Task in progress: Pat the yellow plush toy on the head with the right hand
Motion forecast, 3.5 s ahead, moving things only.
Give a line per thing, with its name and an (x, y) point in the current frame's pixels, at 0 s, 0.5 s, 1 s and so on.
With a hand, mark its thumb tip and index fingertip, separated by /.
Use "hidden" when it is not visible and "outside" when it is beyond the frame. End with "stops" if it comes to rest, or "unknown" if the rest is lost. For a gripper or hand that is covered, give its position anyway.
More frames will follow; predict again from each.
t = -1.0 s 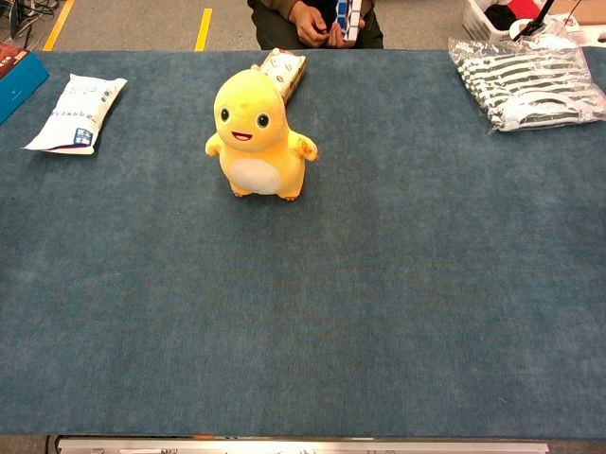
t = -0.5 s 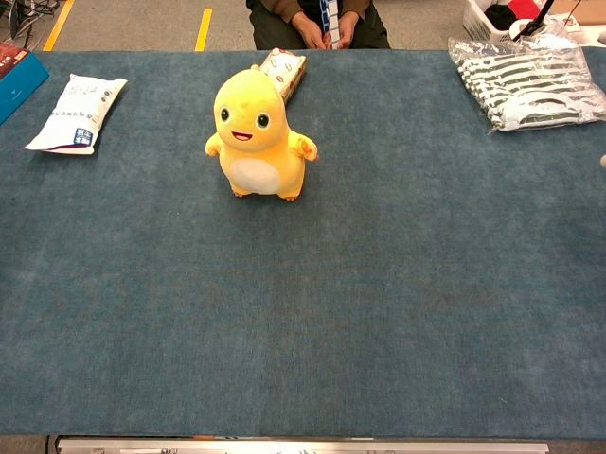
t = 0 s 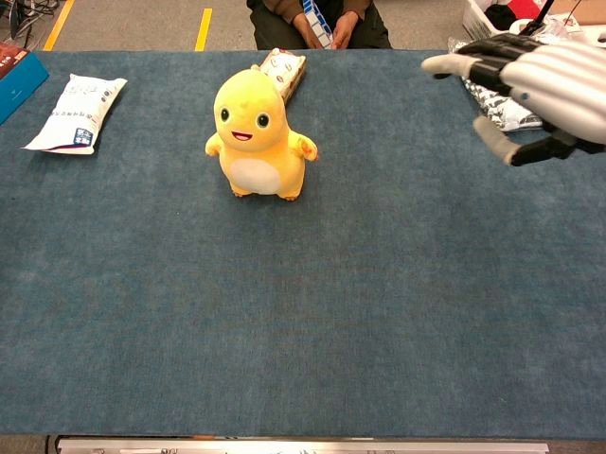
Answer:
five-fingered robot hand: (476, 121)/(422, 65) (347, 78)/(273, 56) (291, 82)/(224, 63) (272, 100)/(209, 82) (261, 85)/(197, 67) (270, 100)/(210, 83) (318, 33)/(260, 0) (558, 171)/(513, 114)
human hand on the left: (317, 39)/(320, 48) (316, 30)/(318, 41) (314, 29)/(313, 40) (324, 35)/(323, 44) (320, 31)/(321, 42) (331, 38)/(319, 46) (317, 33)/(313, 44) (317, 36)/(316, 47)
human hand on the right: (334, 43)/(337, 49) (338, 26)/(336, 37) (337, 33)/(333, 41) (335, 42)/(333, 47) (330, 39)/(307, 16) (334, 42)/(333, 48) (337, 41)/(331, 44) (332, 42)/(327, 40)

